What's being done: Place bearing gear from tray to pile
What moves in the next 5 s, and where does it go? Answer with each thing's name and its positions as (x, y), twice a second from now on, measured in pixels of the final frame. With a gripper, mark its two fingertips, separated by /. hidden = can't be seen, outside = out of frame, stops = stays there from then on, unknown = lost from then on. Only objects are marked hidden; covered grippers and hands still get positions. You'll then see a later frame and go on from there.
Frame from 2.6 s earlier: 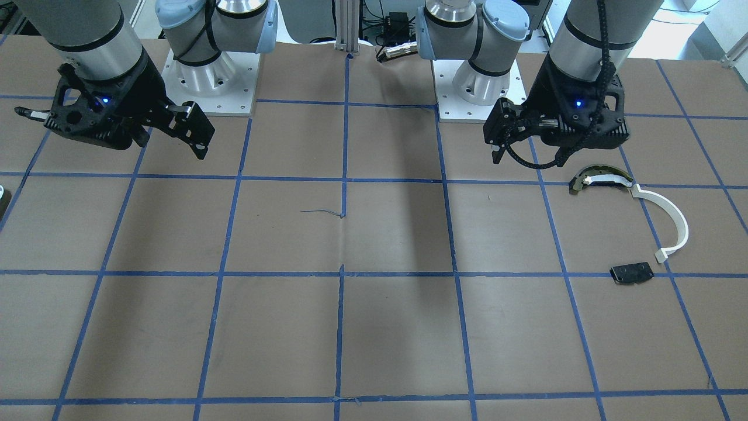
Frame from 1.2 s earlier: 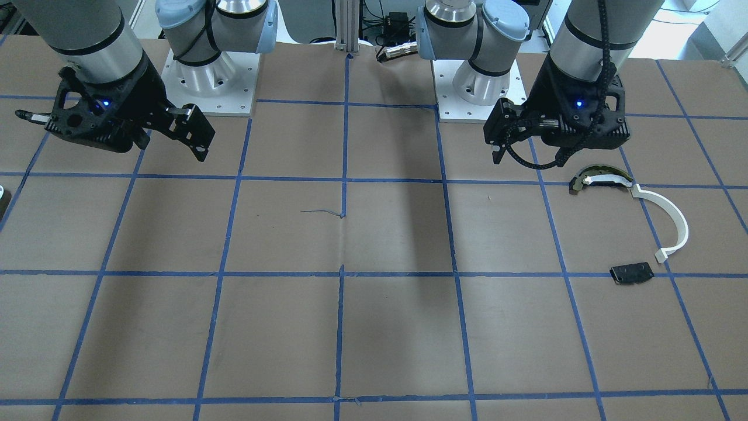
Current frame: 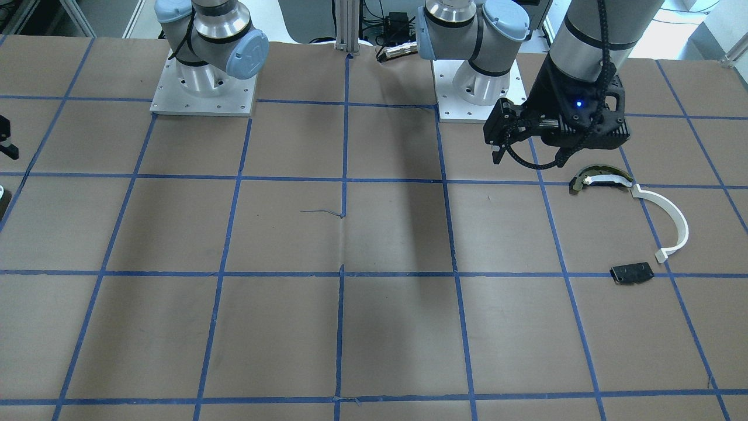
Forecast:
robot's right gripper: (10, 157)/outside outside outside outside outside outside outside outside (19, 252)/(8, 263) (177, 283)/(165, 293) (306, 258)/(294, 264)

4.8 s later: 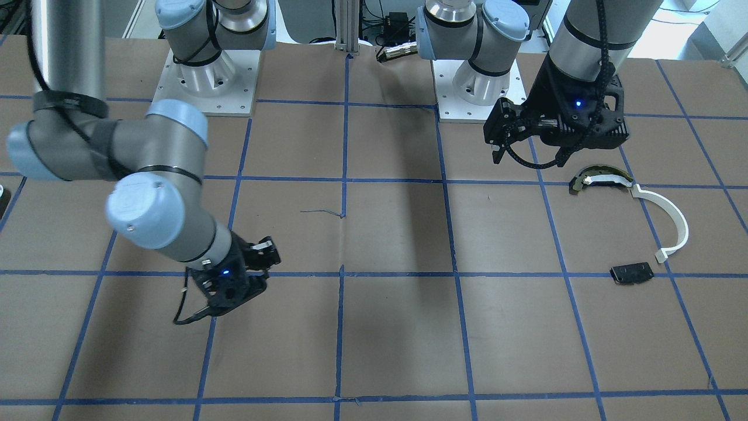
robot's left gripper: (556, 163)/(499, 160) (556, 163)/(499, 160) (557, 162)/(499, 159) (550, 158)/(494, 155) (503, 156)/(454, 155) (463, 188)/(417, 193) (454, 210)/(416, 226) (439, 218)/(405, 235) (434, 222)/(402, 238) (429, 229)/(408, 239) (434, 240)/(429, 242)
robot's right gripper: (265, 273)/(253, 280) (344, 235)/(333, 240) (373, 222)/(358, 228) (329, 242)/(288, 250) (111, 253)/(64, 259) outside outside outside outside outside outside

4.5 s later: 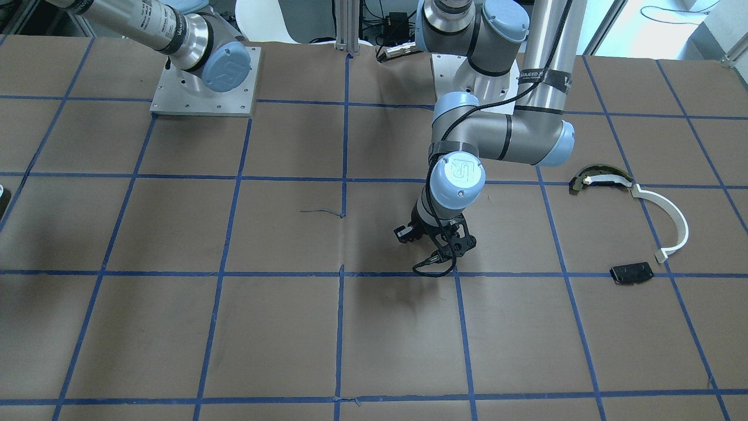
robot's left gripper: (427, 230)/(409, 239) (438, 242)/(432, 244) (545, 247)/(539, 248) (613, 232)/(607, 231) (609, 234)/(603, 233) (636, 241)/(606, 237) (607, 241)/(566, 238) (532, 242)/(490, 243) (433, 242)/(391, 246) (394, 245)/(354, 248) (391, 242)/(354, 244)
robot's right gripper: outside outside outside (141, 270)/(134, 268) (311, 245)/(305, 244) (356, 230)/(350, 230) (373, 232)/(344, 229) (285, 270)/(242, 263) (168, 228)/(117, 217) (148, 189)/(93, 177) (175, 173)/(116, 164)

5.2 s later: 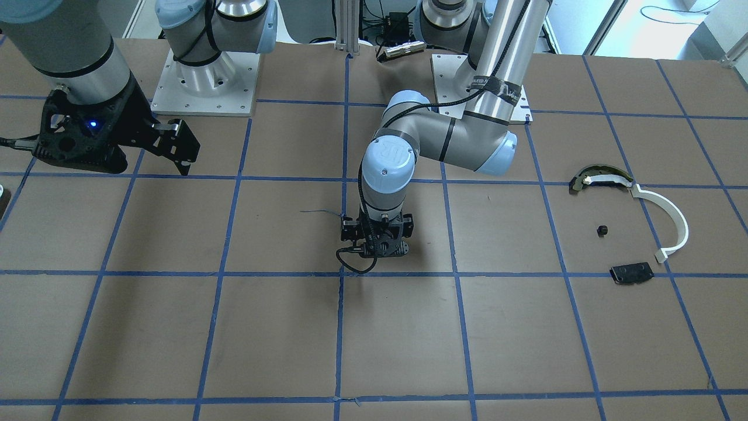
robot's left gripper: (393, 242)/(357, 244) (392, 243)/(366, 245) (390, 244)/(377, 245) (464, 250)/(450, 250) (568, 243)/(555, 241) (598, 231)/(585, 229) (596, 231)/(584, 229) (593, 231)/(581, 229) (613, 235)/(581, 230) (578, 207)/(529, 202) (533, 151)/(478, 145)
robot's right gripper: (184, 170)/(125, 163) (185, 163)/(126, 157) (201, 152)/(144, 148) (211, 143)/(156, 140) (198, 141)/(141, 136) stops

